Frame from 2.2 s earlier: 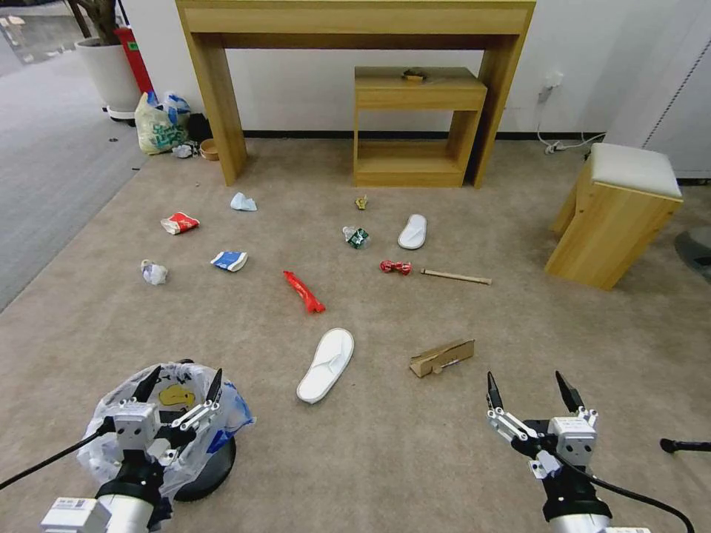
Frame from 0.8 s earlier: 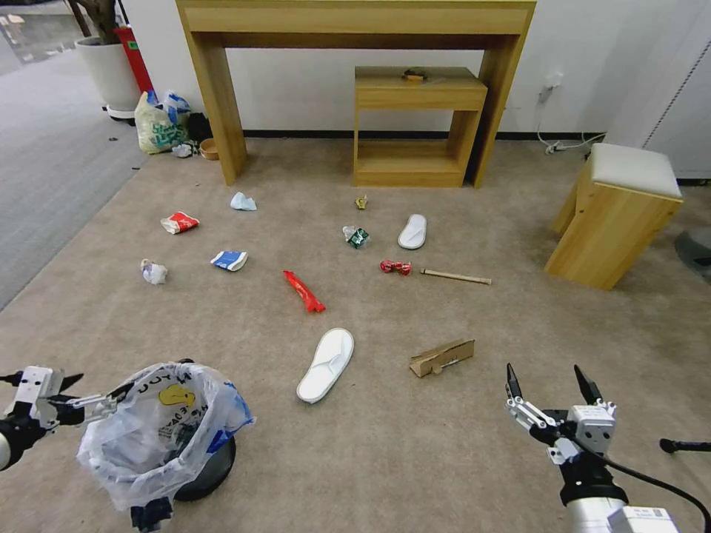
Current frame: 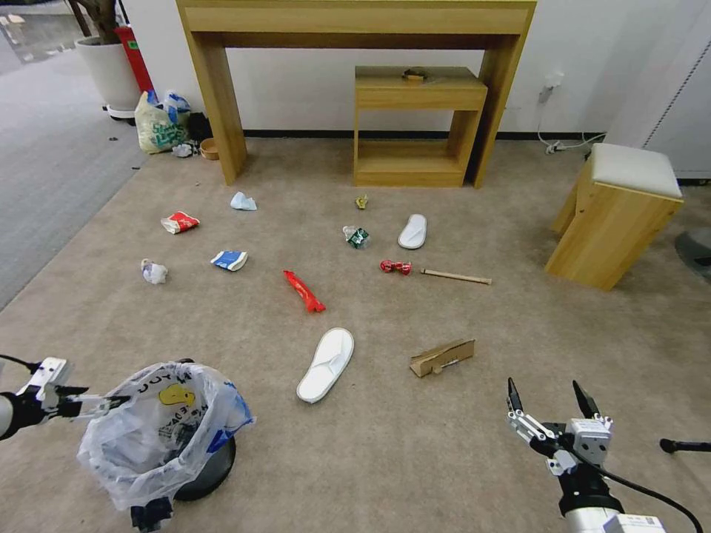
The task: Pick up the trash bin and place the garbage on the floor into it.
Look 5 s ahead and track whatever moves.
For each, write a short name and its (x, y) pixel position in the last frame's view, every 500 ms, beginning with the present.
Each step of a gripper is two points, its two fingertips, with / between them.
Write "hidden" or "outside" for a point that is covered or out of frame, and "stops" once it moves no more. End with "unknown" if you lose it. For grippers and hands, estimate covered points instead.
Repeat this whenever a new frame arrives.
trash bin with plastic liner: (167, 440) (167, 440) (167, 440) (167, 440) (167, 440) (167, 440) (171, 429) (176, 411) (195, 435) (201, 444) (202, 446)
robot's left gripper: (84, 394)/(127, 401) (71, 413)/(113, 422) (84, 420)/(126, 428) (93, 417)/(133, 423) (107, 418)/(138, 422) (120, 422)/(128, 423) (128, 418)/(129, 418) (132, 387)/(133, 387) (137, 427)/(137, 427) (145, 445)/(146, 445) (146, 446)/(146, 446)
robot's right gripper: (575, 384)/(510, 381) (575, 387)/(511, 382) (578, 393)/(514, 386) (581, 394)/(517, 386) (585, 394)/(520, 384) (591, 394)/(526, 383) (594, 392)/(529, 380) (595, 381)/(530, 369) (587, 369)/(523, 358) (576, 358)/(513, 351) (571, 347)/(508, 343)

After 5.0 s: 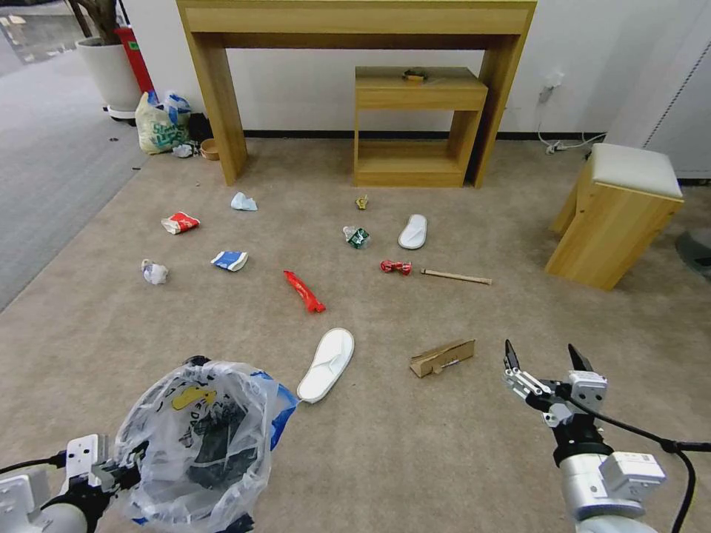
white slipper: (325, 365) (334, 368) (364, 378) (385, 386) (390, 394) stops
brown cardboard piece: (442, 358) (451, 360) (482, 369) (504, 378) (512, 386) stops
robot's right gripper: (571, 347)/(508, 343) (571, 348)/(508, 343) (571, 348)/(508, 344) (569, 349)/(506, 344) (566, 348)/(506, 342) (535, 346)/(487, 337) (482, 352)/(443, 345) (427, 375)/(393, 366) (419, 380)/(391, 372) (409, 380)/(391, 374) (403, 382)/(391, 378)

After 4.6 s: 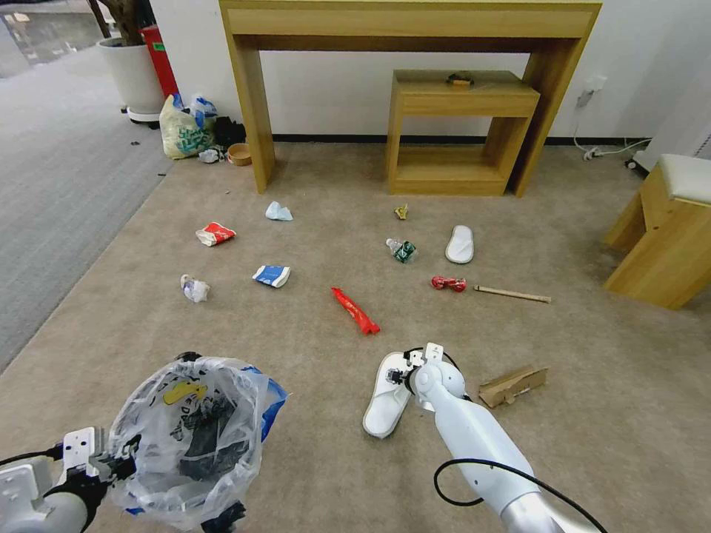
trash bin with plastic liner: (192, 442) (192, 442) (193, 441) (197, 439) (208, 434) (220, 432) (223, 438) stops
white slipper: (390, 394) (389, 394) (395, 387) (391, 350) (343, 274) (248, 263) (166, 331) (171, 371) (176, 390) (190, 401) (213, 419)
robot's left gripper: (138, 440)/(138, 439) (138, 440)/(138, 440) (140, 439)/(140, 439) (142, 435)/(142, 435) (153, 426)/(154, 426) (166, 419)/(167, 419) (172, 424)/(172, 424) stops
robot's right gripper: (408, 381)/(390, 375) (402, 382)/(393, 379) (403, 382)/(403, 382) (405, 341)/(405, 341) (368, 242)/(368, 242) (249, 229)/(248, 229) (172, 321)/(172, 321) (177, 361)/(177, 361) (182, 380)/(182, 380) (194, 373)/(178, 397) (215, 350)/(178, 397)

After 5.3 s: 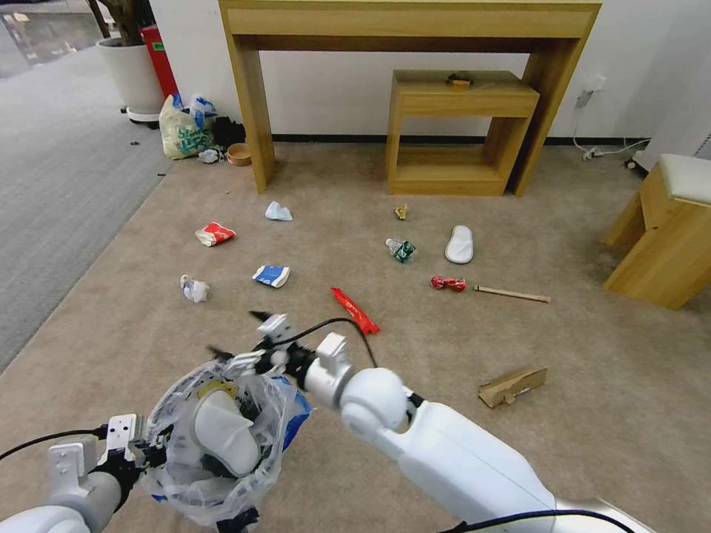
trash bin with plastic liner: (221, 443) (219, 444) (218, 444) (219, 447) (220, 452) (221, 454) (222, 456) (223, 459) (229, 460) stops
white slipper: (226, 433) (223, 433) (221, 433) (223, 436) (222, 442) (223, 445) (224, 447) (226, 450) stops
brown cardboard piece: (512, 386) (512, 386) (512, 386) (510, 387) (500, 389) (473, 388) (445, 387) (418, 386) stops
robot's left gripper: (172, 429)/(172, 429) (165, 430)/(165, 430) (166, 430)/(166, 430) (167, 433)/(168, 433) (166, 440)/(166, 440) (168, 445)/(168, 445) (169, 447)/(170, 447) (170, 448)/(170, 448) (175, 448)/(175, 448) stops
robot's right gripper: (235, 325)/(194, 366) (323, 304)/(284, 323) (455, 323)/(415, 331) (474, 331)/(432, 337) (472, 331)/(430, 338) (472, 334)/(430, 340) (473, 340)/(431, 345) (479, 362)/(440, 357) (467, 370)/(434, 355) (446, 387)/(415, 368) (438, 388)/(417, 373)

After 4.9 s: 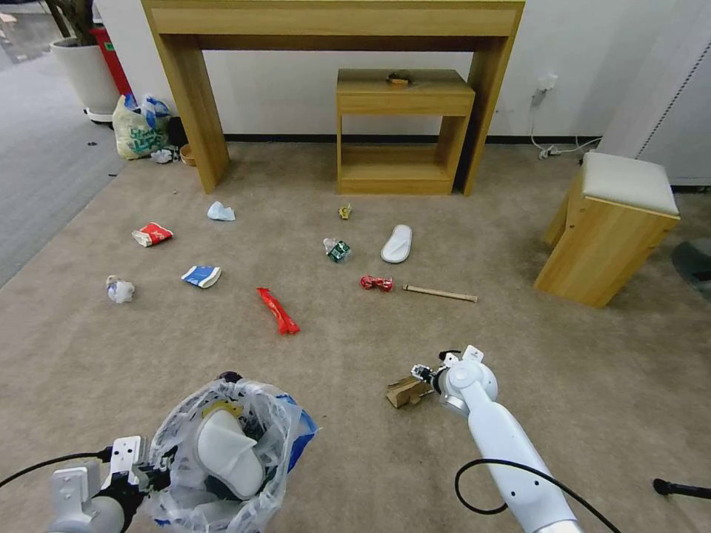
trash bin with plastic liner: (228, 463) (228, 461) (228, 460) (228, 459) (229, 453) (234, 442) (236, 432) (234, 427) (232, 429) (231, 433) (231, 437)
white slipper: (229, 453) (230, 452) (229, 450) (229, 450) (230, 443) (234, 431) (236, 422) (238, 418) (235, 417) stops
brown cardboard piece: (420, 386) (420, 386) (420, 384) (422, 384) (423, 320) (366, 264) (286, 287) (217, 361) (217, 403) (234, 438) (241, 455)
robot's left gripper: (175, 451)/(175, 451) (176, 449)/(176, 449) (176, 448)/(176, 448) (175, 448)/(175, 448) (177, 442)/(177, 442) (181, 424)/(181, 424) (193, 411)/(193, 411) (187, 408)/(188, 408) (183, 409)/(183, 409) (182, 411)/(183, 411) (180, 421)/(180, 421)
robot's right gripper: (440, 389)/(415, 371) (435, 385)/(423, 376) (435, 386)/(427, 380) (433, 382)/(433, 382) (442, 327)/(442, 327) (376, 245)/(376, 245) (245, 279)/(245, 279) (217, 361)/(217, 361) (230, 382)/(228, 386) (246, 356)/(221, 385) (354, 294)/(315, 314)

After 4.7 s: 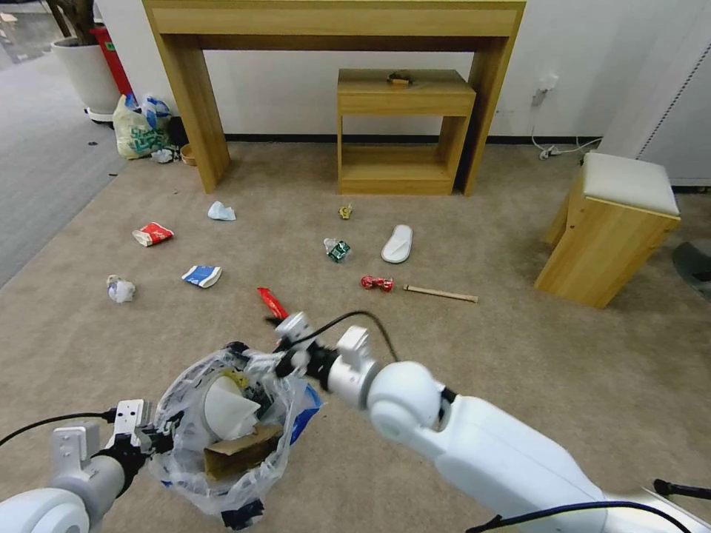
trash bin with plastic liner: (231, 434) (230, 439) (230, 443) (230, 443) (231, 444) (231, 445) (231, 446) (228, 447) (221, 444) (213, 442) (212, 438)
white slipper: (231, 415) (230, 420) (229, 424) (230, 424) (231, 425) (231, 426) (231, 427) (227, 427) (220, 426) (213, 424) (212, 420)
brown cardboard piece: (241, 452) (240, 457) (241, 461) (241, 462) (242, 464) (243, 465) (243, 466) (239, 466) (232, 464) (226, 462) (225, 458)
robot's left gripper: (181, 415)/(181, 415) (179, 421)/(179, 421) (178, 426)/(178, 426) (179, 427)/(179, 427) (179, 427)/(179, 427) (181, 429)/(181, 429) (181, 429)/(181, 429) (177, 431)/(177, 431) (166, 431)/(166, 431) (164, 428)/(164, 428) (162, 424)/(163, 424)
robot's right gripper: (264, 323)/(228, 355) (395, 299)/(356, 314) (430, 303)/(390, 313) (426, 302)/(386, 312) (426, 302)/(386, 312) (422, 302)/(382, 312) (420, 305)/(380, 314) (412, 317)/(374, 330) (379, 361)/(349, 383) (339, 365)/(310, 386) (340, 380)/(315, 399)

